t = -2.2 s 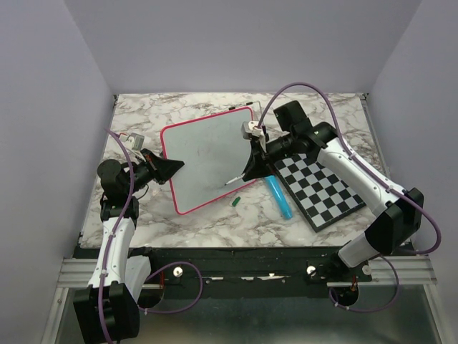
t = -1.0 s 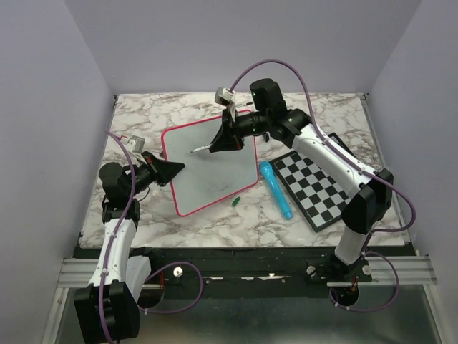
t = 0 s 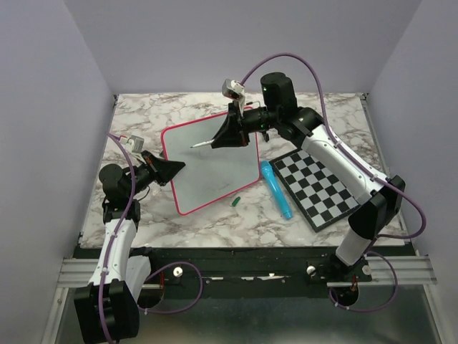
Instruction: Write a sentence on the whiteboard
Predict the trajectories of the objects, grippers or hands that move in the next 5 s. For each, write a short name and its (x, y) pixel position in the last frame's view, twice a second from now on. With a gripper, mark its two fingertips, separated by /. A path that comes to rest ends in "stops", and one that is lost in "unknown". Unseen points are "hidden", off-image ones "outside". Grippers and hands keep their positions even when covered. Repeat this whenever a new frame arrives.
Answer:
white marker pen: (210, 143) (205, 143) (203, 143) (211, 149) (213, 148) (213, 148) (226, 146) (242, 144) (247, 145) (245, 146) (223, 153)
robot's right gripper: (211, 144)/(211, 143) (207, 145)/(207, 144) (203, 143)/(203, 142) (214, 152)/(214, 150) (214, 149)/(214, 148) (215, 148)/(215, 147) (228, 142)/(228, 141) (248, 140)/(248, 139) (249, 146)/(249, 144) (248, 148)/(248, 147) (222, 156)/(222, 155)

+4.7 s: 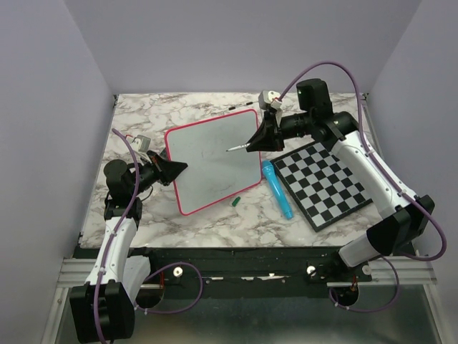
red-framed whiteboard: (214, 161) (215, 161) (215, 160) (215, 160) (215, 160) (212, 158) (232, 165) (262, 174) (269, 169) (271, 168) (272, 167)
white marker pen: (245, 146) (211, 153) (207, 148) (204, 142) (203, 142) (209, 140) (235, 142) (266, 148) (277, 158) (271, 154) (264, 147)
robot's left gripper: (186, 163)/(186, 163) (187, 162)/(187, 162) (188, 162)/(188, 162) (188, 162)/(188, 162) (188, 162)/(188, 162) (187, 161)/(187, 161) (190, 155)/(190, 155) (233, 167)/(233, 167) (239, 164)/(239, 164) stops
robot's right gripper: (246, 148)/(246, 146) (213, 154)/(213, 153) (204, 148)/(204, 147) (204, 141)/(204, 140) (204, 143)/(204, 142) (208, 145)/(209, 144) (238, 134)/(238, 133) (272, 148)/(273, 146) (280, 160)/(280, 159) (268, 152)/(268, 151) (265, 146)/(266, 145)

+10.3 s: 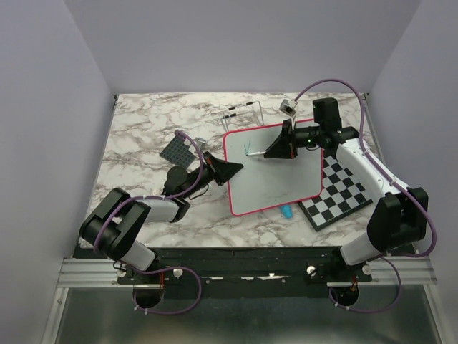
white marker pen: (264, 153) (265, 161) (268, 156) (269, 153) (270, 151) (270, 152) (269, 156) (268, 154) (270, 148) (276, 147) (275, 152)
robot's right gripper: (265, 154)/(265, 153) (266, 163)/(266, 162) (269, 156)/(270, 155) (269, 155)/(269, 155) (269, 152)/(269, 151) (273, 153)/(273, 152) (271, 159)/(271, 158) (269, 153)/(269, 153) (273, 149)/(274, 148) (277, 148)/(278, 147) (275, 155)/(276, 154)

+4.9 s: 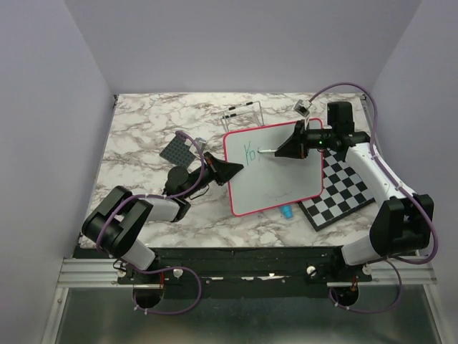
white marker pen: (275, 151) (275, 158) (277, 148) (278, 156) (283, 155) (289, 154) (292, 153) (291, 154) (291, 153) (291, 148) (289, 148)
robot's right gripper: (276, 152)/(276, 152) (276, 158)/(277, 158) (279, 149)/(279, 148) (279, 157)/(280, 157) (285, 152)/(285, 152) (291, 153)/(292, 153) (293, 156)/(293, 155) (293, 156)/(293, 155) (293, 154)/(293, 153) (292, 149)/(293, 148) (291, 149)/(291, 149)

